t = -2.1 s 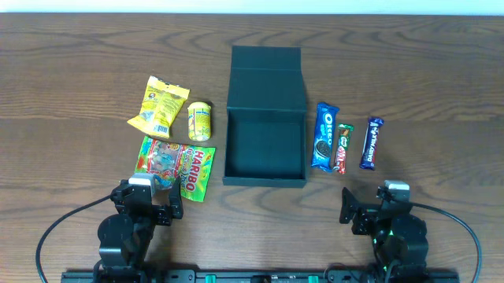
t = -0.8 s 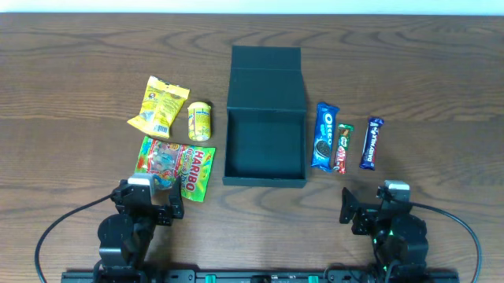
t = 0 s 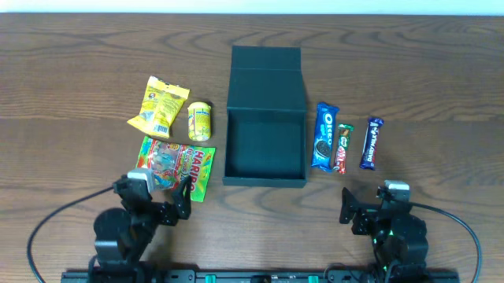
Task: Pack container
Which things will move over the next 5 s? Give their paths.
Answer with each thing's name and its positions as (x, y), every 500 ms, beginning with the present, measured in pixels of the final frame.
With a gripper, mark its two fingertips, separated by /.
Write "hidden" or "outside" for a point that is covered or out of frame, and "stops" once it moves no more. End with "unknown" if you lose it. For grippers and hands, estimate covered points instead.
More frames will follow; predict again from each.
green Haribo candy bag: (175, 167) (175, 167) (175, 166) (173, 163) (178, 164) (195, 160) (238, 149) (256, 148) (257, 152) stops
robot's left gripper: (152, 173)/(188, 177) (142, 157)/(178, 155) (152, 162)/(185, 163) (165, 155)/(171, 155) (175, 164)/(176, 164) (182, 155)/(182, 155) (240, 144)/(241, 145) (249, 128)/(261, 128) (240, 126)/(274, 136) (257, 151)/(258, 152) (253, 152)/(254, 152)

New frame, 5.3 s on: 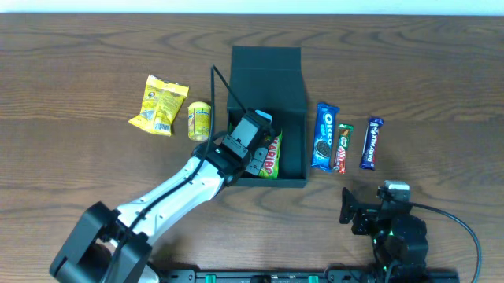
blue Oreo pack: (324, 137) (324, 137) (324, 137) (324, 137) (324, 137) (324, 137) (324, 137) (324, 137) (324, 137) (325, 135) (326, 126)
robot's left gripper: (252, 146)/(253, 146) (247, 158)/(248, 158) (269, 160)/(270, 161) (275, 168)/(276, 170) (264, 143)/(265, 144) (239, 158)/(241, 159) (235, 168)/(238, 169) (241, 166)/(242, 166) (212, 121)/(213, 122) (204, 160)/(206, 160) (209, 172)/(211, 172)
robot's right gripper: (346, 190)/(383, 192) (346, 190)/(383, 192) (346, 190)/(383, 192) (346, 190)/(383, 192) (345, 187)/(382, 189) (331, 181)/(353, 186) (334, 153)/(363, 165) (319, 130)/(346, 140) (312, 134)/(338, 141) (314, 139)/(331, 144) (321, 125)/(334, 127)

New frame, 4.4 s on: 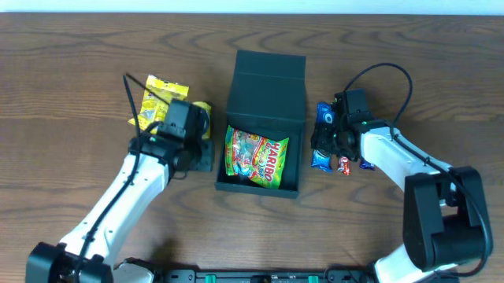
blue Oreo pack: (324, 137) (328, 127) (311, 128) (297, 146) (290, 157) (292, 158) stops
robot's left gripper: (204, 153)/(205, 153) (208, 172)/(211, 172) (214, 172)/(217, 172) (214, 171)/(217, 171) (214, 171)/(218, 171) (214, 167)/(218, 167) (226, 169)/(230, 169) (221, 173)/(223, 172) (136, 109)/(174, 112) (141, 111)/(167, 116) (154, 111)/(155, 112)
robot's right gripper: (313, 139)/(332, 144) (320, 130)/(332, 132) (292, 133)/(306, 134) (280, 158)/(294, 161) (282, 152)/(308, 156) (320, 150)/(320, 150) (312, 154)/(312, 154) (317, 154)/(323, 155) (324, 136)/(342, 140) stops

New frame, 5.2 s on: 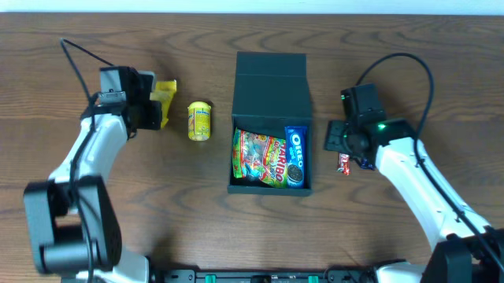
yellow snack bag: (154, 102) (182, 108) (247, 143) (257, 153) stops
robot's left gripper: (151, 110)/(151, 110) (196, 116)/(196, 116) (257, 156)/(257, 156) (258, 144)/(271, 149) (260, 158)/(261, 159) (261, 157)/(262, 157) (251, 156)/(251, 156) (249, 161)/(249, 161) (227, 134)/(228, 134) (211, 129)/(212, 129) (211, 129)/(212, 129)
robot's right gripper: (330, 137)/(351, 142) (362, 145)/(379, 154) (362, 146)/(380, 155) (359, 145)/(381, 156) (358, 146)/(381, 157) (358, 146)/(381, 158) (358, 147)/(381, 159) (357, 149)/(382, 160) (363, 148)/(387, 158) (364, 150)/(382, 157) (369, 154)/(376, 156)

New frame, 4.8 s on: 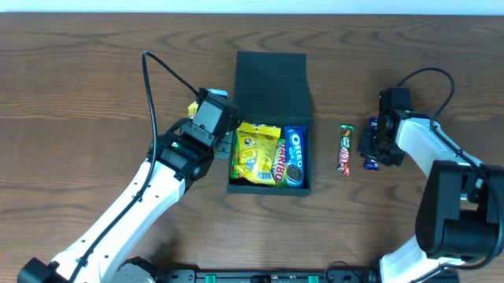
dark blue Dairy Milk bar: (373, 143) (360, 128) (342, 129) (322, 140) (302, 152) (298, 154) stops
small yellow candy bottle: (199, 121) (199, 121) (199, 121) (199, 121) (199, 121) (199, 121) (199, 121) (199, 121) (199, 121) (202, 117) (238, 108)
red and green KitKat bar: (345, 149) (345, 149) (345, 149) (345, 149) (345, 149) (347, 149) (351, 149) (354, 149) (365, 132) (365, 134) (370, 130)
robot's left gripper: (211, 129)/(212, 129) (211, 128)/(212, 128) (207, 126)/(208, 126) (184, 121)/(187, 121) (185, 121)/(188, 121) (185, 121)/(188, 121) (184, 121)/(189, 121) (176, 125)/(203, 127) (187, 127)/(212, 129) (193, 127)/(207, 128) (223, 115)/(239, 119)
robot's right gripper: (368, 154)/(376, 157) (367, 146)/(374, 149) (306, 143)/(313, 144) (296, 157)/(304, 158) (312, 148)/(335, 152) (339, 146)/(358, 153) (337, 157)/(346, 160) (347, 156)/(351, 158) (357, 141)/(361, 142) (358, 144)/(362, 146) (362, 139)/(367, 141)

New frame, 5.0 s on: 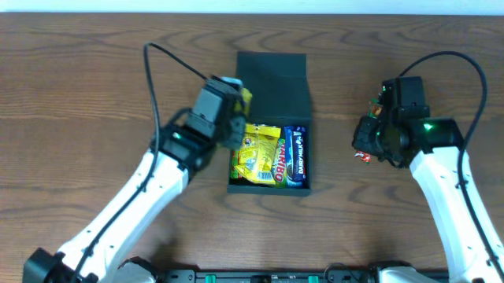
small yellow candy bottle: (238, 108) (258, 135) (279, 163) (279, 163) (279, 163) (279, 163) (279, 163) (279, 163) (279, 163) (279, 163) hidden
red and green KitKat bar: (370, 130) (371, 130) (371, 130) (329, 137) (303, 144) (296, 152) (296, 152) (296, 152) (296, 152) (296, 152) hidden
dark green box with hinged lid: (270, 123) (270, 123) (270, 123) (270, 123) (270, 123) (270, 123) (270, 123) (270, 123) (270, 123) (270, 123) (271, 166)
robot's left gripper: (223, 115)/(239, 119) (273, 150)/(288, 156) (265, 154)/(300, 165) (224, 118)/(262, 123) (214, 117)/(252, 121) (207, 111)/(245, 115) (209, 101)/(210, 101) (208, 102)/(208, 101) (231, 92)/(231, 92) (237, 85)/(238, 85) (236, 86)/(236, 86)
robot's right gripper: (362, 139)/(367, 141) (364, 139)/(368, 141) (363, 139)/(368, 141) (323, 142)/(327, 143) (294, 157)/(299, 157) (285, 155)/(311, 156) (338, 122)/(338, 122) (320, 116)/(320, 116) (305, 98)/(305, 98) (300, 96)/(300, 96) (310, 90)/(310, 90)

